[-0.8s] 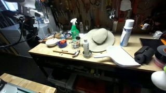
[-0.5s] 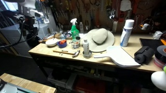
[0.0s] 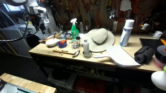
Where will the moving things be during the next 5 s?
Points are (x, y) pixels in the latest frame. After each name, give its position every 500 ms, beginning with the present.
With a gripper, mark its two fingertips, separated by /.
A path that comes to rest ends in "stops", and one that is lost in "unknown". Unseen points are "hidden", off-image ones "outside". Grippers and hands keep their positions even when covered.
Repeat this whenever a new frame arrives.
gripper: (44, 34)/(38, 31) (56, 32)/(53, 30) (59, 33)/(56, 31) (66, 36)/(64, 33) (68, 36)/(66, 34) (70, 38)/(67, 35) (72, 41)/(70, 39) (74, 42)/(72, 40) (73, 42)/(70, 40) (72, 42)/(71, 40) (73, 43)/(72, 41)

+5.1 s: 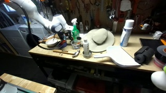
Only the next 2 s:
marker pen: (74, 42) (75, 40) (76, 38) (76, 36) (76, 38)
gripper: (74, 43)/(72, 41) (75, 42)/(74, 42) (74, 38)/(74, 38) (75, 37)/(74, 36) (75, 40)/(74, 39)

